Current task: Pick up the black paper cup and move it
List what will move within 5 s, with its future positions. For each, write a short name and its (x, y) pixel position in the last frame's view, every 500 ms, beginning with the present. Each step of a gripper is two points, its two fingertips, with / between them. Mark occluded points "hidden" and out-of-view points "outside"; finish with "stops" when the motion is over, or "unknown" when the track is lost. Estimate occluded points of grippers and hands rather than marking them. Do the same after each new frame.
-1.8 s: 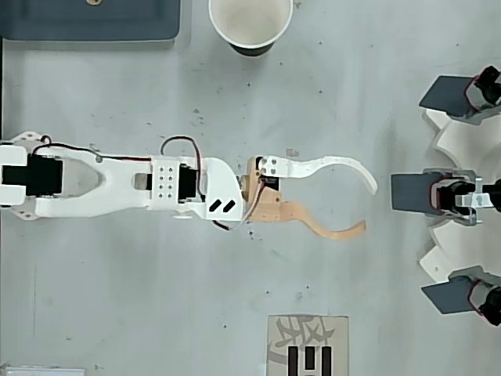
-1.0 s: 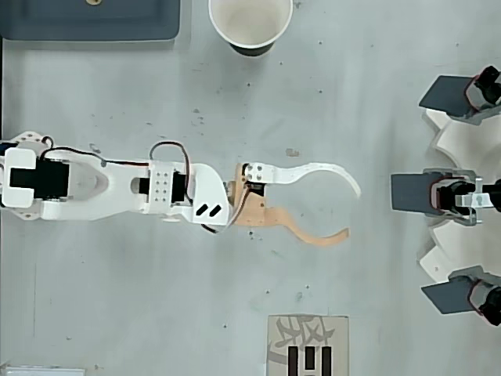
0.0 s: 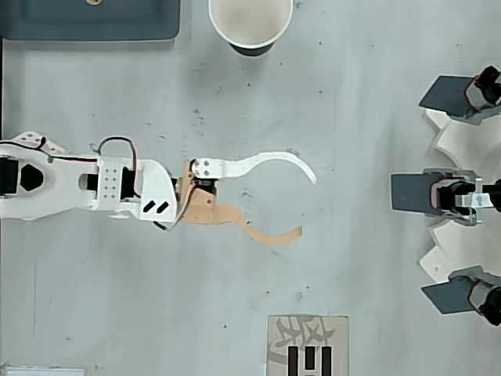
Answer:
gripper: (284, 202)/(285, 187) (252, 199)/(254, 171) (231, 196)/(233, 151) (228, 153)/(221, 98) (216, 103)/(195, 47) (208, 72)/(180, 19) (228, 49)/outside (251, 34)/outside (262, 30)/outside (265, 21)/outside (267, 19)/outside

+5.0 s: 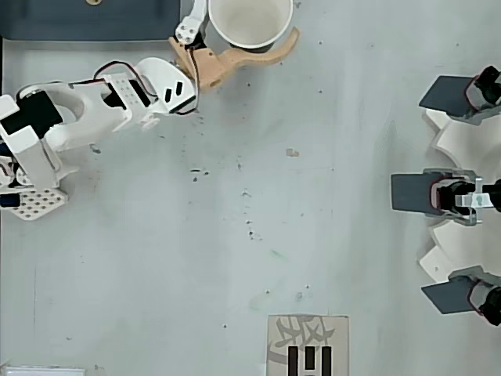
black paper cup with white interior: (250, 20) (256, 18) (258, 16) (251, 20) (239, 27) (227, 38) (219, 57) (217, 87) (222, 126) (234, 161) (258, 179)
gripper: (267, 19)/outside (267, 16)/outside (266, 16)/(259, 6) (262, 15)/(255, 5) (247, 29)/(240, 19) (234, 43)/(227, 32) (229, 63)/(223, 51) (230, 90)/(225, 78) (233, 130)/(230, 117) (238, 167)/(237, 154) (262, 183)/(262, 169)

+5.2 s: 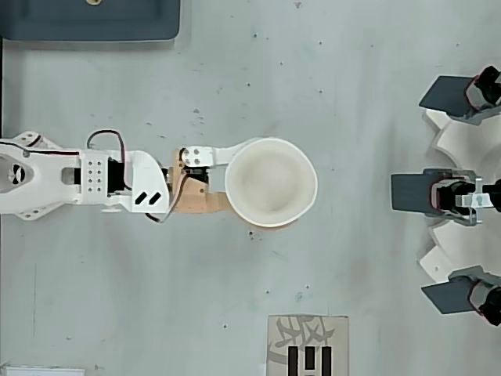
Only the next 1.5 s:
black paper cup with white interior: (271, 183) (307, 184) (324, 192) (330, 194)
gripper: (275, 186)/(275, 172) (314, 188)/(315, 174) (329, 197)/(330, 183) (335, 197)/(336, 183)

